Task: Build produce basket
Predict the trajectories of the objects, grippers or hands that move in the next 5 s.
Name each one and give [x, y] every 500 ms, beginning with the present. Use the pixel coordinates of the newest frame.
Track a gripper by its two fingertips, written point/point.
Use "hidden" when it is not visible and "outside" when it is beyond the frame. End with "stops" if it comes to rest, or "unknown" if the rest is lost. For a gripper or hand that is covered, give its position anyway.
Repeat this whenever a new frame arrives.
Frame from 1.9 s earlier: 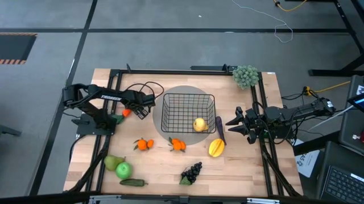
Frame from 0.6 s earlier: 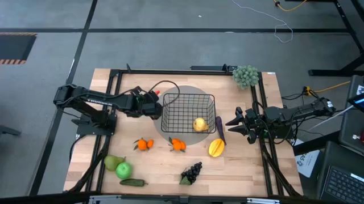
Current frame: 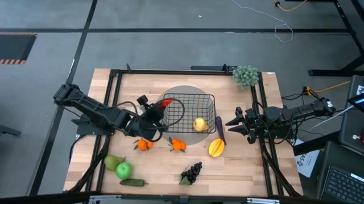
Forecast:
orange carrot: [159, 107] [179, 111] [183, 105] [178, 122] [179, 122] stops
robot's left gripper: [167, 103]/[168, 104] [189, 108]/[190, 110] [187, 99]/[190, 104] [185, 99]/[188, 105] [173, 99]/[176, 104] [168, 120]/[170, 126] [157, 136]/[158, 142] [159, 136]/[160, 139] [165, 135]/[165, 135] [168, 132]/[168, 132] [170, 138]/[170, 138]

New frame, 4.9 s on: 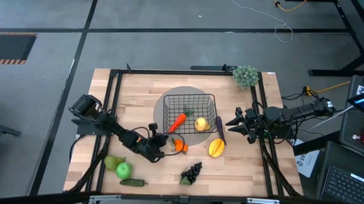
tangerine cluster with leaves: hidden hidden hidden [142, 146] [142, 146] [143, 146] [143, 146] [143, 146] [144, 146] [146, 146] [149, 135]
robot's left gripper: [170, 137]/[170, 137] [167, 142]/[167, 142] [154, 143]/[154, 144] [136, 148]/[136, 152] [133, 144]/[133, 148] [131, 145]/[132, 148] [129, 150]/[130, 153] [134, 148]/[135, 151] [135, 146]/[136, 149] [139, 142]/[139, 143] [146, 133]/[146, 133]

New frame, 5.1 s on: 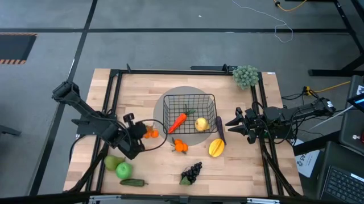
tangerine cluster with leaves: [150, 133] [163, 111] [171, 105] [177, 107] [178, 104] [177, 111] [176, 116] stops
robot's left gripper: [147, 129]/[147, 129] [158, 108]/[158, 108] [168, 104]/[168, 104] [174, 107]/[174, 107] [176, 104]/[176, 104] [174, 101]/[176, 103] [174, 99]/[176, 103] [166, 105]/[167, 109] [160, 115]/[160, 119] [151, 109]/[153, 113] [150, 110]/[150, 114]
robot's right gripper: [228, 130]/[226, 125] [228, 130]/[226, 125] [228, 130]/[226, 125] [228, 130]/[226, 125] [228, 130]/[226, 125] [228, 130]/[226, 125] [228, 130]/[226, 125] [230, 126]/[228, 122] [230, 125]/[228, 121] [267, 144]/[259, 140] [235, 125]/[236, 120]

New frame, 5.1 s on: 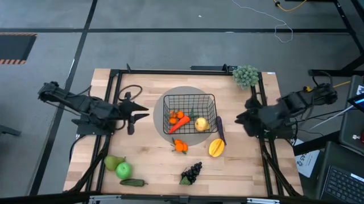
green pear: [113, 163] [113, 163] [113, 163] [113, 163] [113, 163] hidden hidden [122, 146] [128, 142] [127, 142] [124, 142]
green apple: [123, 171] [123, 171] [123, 171] [123, 171] [123, 171] hidden hidden hidden hidden [125, 170] [146, 160]
robot's left gripper: [149, 109]/[150, 114] [149, 116]/[149, 119] [133, 148]/[131, 150] [142, 134]/[142, 137] [145, 136]/[145, 138] [129, 175]/[129, 177] [109, 179]/[109, 179] [117, 161]/[117, 161] [121, 160]/[121, 160] [109, 178]/[109, 178] [136, 163]/[136, 163]
robot's right gripper: [235, 122]/[237, 118] [229, 134]/[232, 131] [229, 136]/[232, 132] [229, 136]/[232, 132] [230, 136]/[232, 133] [229, 137]/[231, 133] [226, 137]/[229, 134] stops

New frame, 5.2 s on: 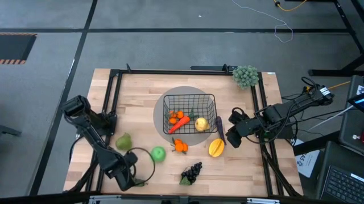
dark green cucumber: [133, 182] [133, 182] [133, 182] [133, 182] [133, 182] [142, 183] [150, 176] [159, 161] [169, 141] [176, 126] [188, 106]
robot's left gripper: [124, 174]/[124, 174] [122, 190]/[122, 190] [125, 186]/[126, 187] [129, 181]/[130, 186] [133, 180]/[132, 186] [139, 176]/[139, 181] [151, 175]/[151, 175] [158, 163]/[158, 163] [169, 140]/[169, 140] [176, 127]/[176, 127] [189, 107]/[189, 107]

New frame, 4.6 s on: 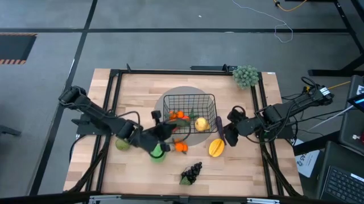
dark green cucumber: [177, 124] [191, 102] [193, 101] [193, 114] [192, 122] [191, 125] [191, 123] [183, 125] [176, 130] stops
robot's left gripper: [178, 123]/[178, 123] [190, 101]/[190, 101] [191, 102]/[191, 102] [191, 116]/[191, 116] [187, 124]/[187, 124] [189, 125]/[189, 125] [189, 122]/[189, 122] [189, 116]/[189, 118] stops
robot's right gripper: [221, 132]/[223, 129] [221, 131]/[223, 128] [220, 128]/[222, 124] stops

